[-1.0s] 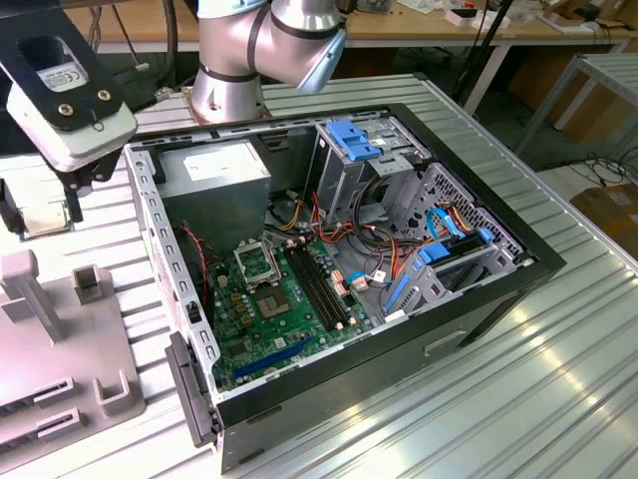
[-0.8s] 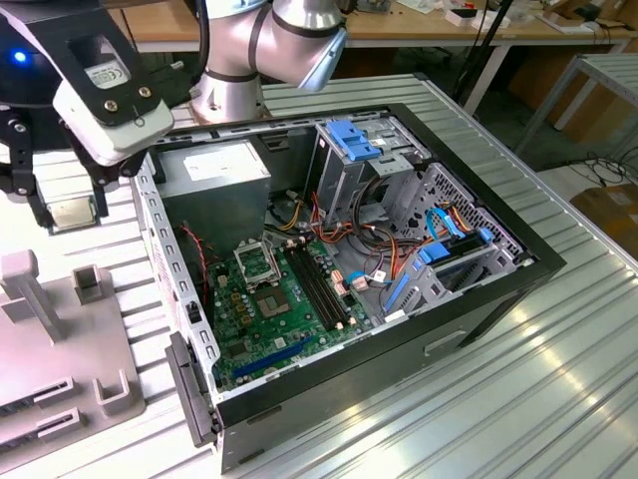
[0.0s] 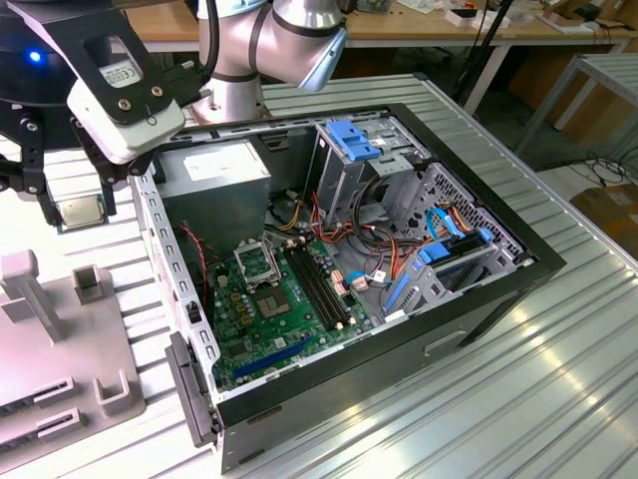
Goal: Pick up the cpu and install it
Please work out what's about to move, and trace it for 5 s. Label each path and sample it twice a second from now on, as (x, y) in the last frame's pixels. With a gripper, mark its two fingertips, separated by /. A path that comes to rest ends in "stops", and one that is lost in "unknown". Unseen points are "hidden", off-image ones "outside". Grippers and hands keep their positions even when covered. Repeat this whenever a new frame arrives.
square silver CPU chip: (82, 213) (86, 212) (89, 211) (93, 211) (97, 210) (101, 208) (106, 208) (108, 208) (111, 207) (114, 207) (116, 206)
gripper: (107, 208)/(57, 215) (107, 208)/(58, 215) (107, 208)/(58, 215) (112, 207)/(63, 214) (120, 206)/(72, 213) (127, 205)/(79, 212) (130, 204)/(83, 211) (133, 204)/(86, 211) (134, 203)/(88, 210) stops

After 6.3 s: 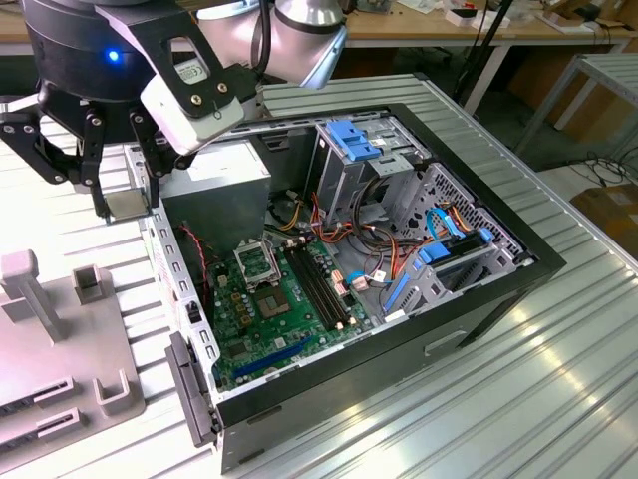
square silver CPU chip: (127, 205) (134, 203) (141, 202) (147, 201) (154, 200) (159, 198) (165, 197) (172, 196) (180, 195) (189, 193) (199, 191)
gripper: (150, 201)/(105, 207) (156, 199)/(111, 206) (162, 198)/(119, 205) (169, 197)/(126, 203) (175, 196)/(132, 202) (179, 195)/(137, 201) (185, 194)/(144, 200) (193, 192)/(152, 198) (200, 191)/(160, 197) (207, 190)/(168, 196) (217, 188)/(178, 194)

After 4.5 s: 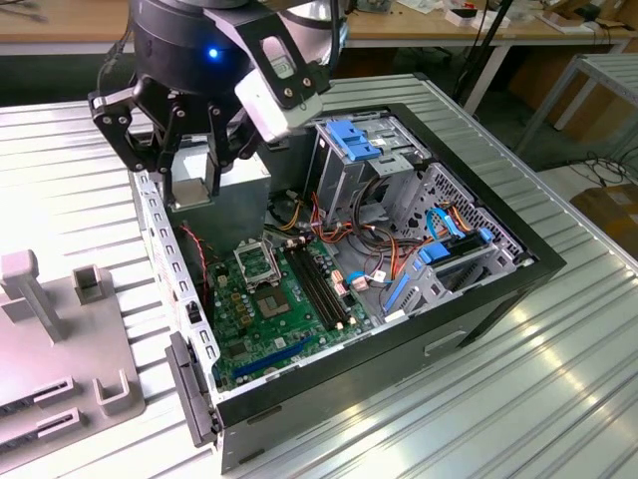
square silver CPU chip: (189, 193) (199, 191) (208, 190) (216, 189) (230, 186) (240, 184) (248, 183) (257, 182) (263, 181) stops
gripper: (207, 190)/(168, 196) (217, 188)/(178, 194) (226, 187)/(188, 192) (234, 185)/(197, 191) (248, 183)/(212, 188) (256, 182)/(220, 187) (264, 180)/(229, 185) (272, 179)/(239, 184) (278, 178)/(245, 183) stops

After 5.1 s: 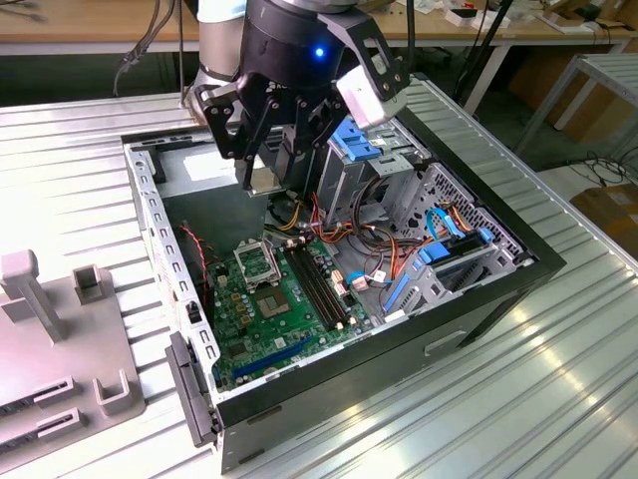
square silver CPU chip: (264, 181) (265, 187) (266, 193) (268, 196) (269, 199) (270, 199) (270, 199) (272, 203) (274, 210) (276, 216) (279, 222)
gripper: (279, 178)/(245, 183) (280, 183)/(247, 188) (281, 189)/(248, 195) (282, 195)/(249, 201) (283, 196)/(251, 202) (284, 197)/(251, 202) (284, 197)/(251, 202) (284, 197)/(252, 203) (291, 218)/(260, 225) stops

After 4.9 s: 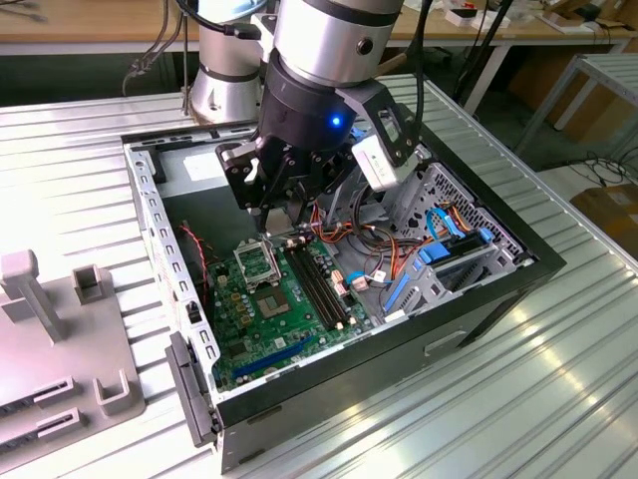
square silver CPU chip: (278, 222) (280, 226) (282, 230) (286, 234) (291, 237) (290, 243) (290, 247) (289, 250) (288, 254) (287, 259) (286, 264)
gripper: (291, 219)/(260, 225) (291, 221)/(260, 227) (293, 226)/(263, 232) (299, 230)/(270, 237) (303, 234)/(275, 241) (303, 239)/(275, 246) (302, 244)/(274, 250) (302, 245)/(274, 251) (300, 250)/(273, 257) (299, 256)/(272, 263) (297, 262)/(271, 269)

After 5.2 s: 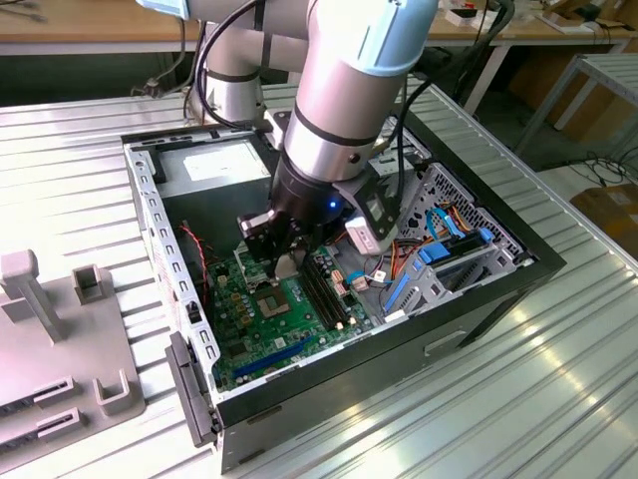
square silver CPU chip: (285, 266) (284, 270) (284, 270) (281, 279) (275, 294) (275, 296) (275, 297) stops
gripper: (297, 263)/(270, 270) (296, 267)/(270, 273) (295, 268)/(270, 274) (295, 268)/(270, 274) (286, 289)/(262, 296) (286, 291)/(262, 298) (286, 293)/(261, 300) stops

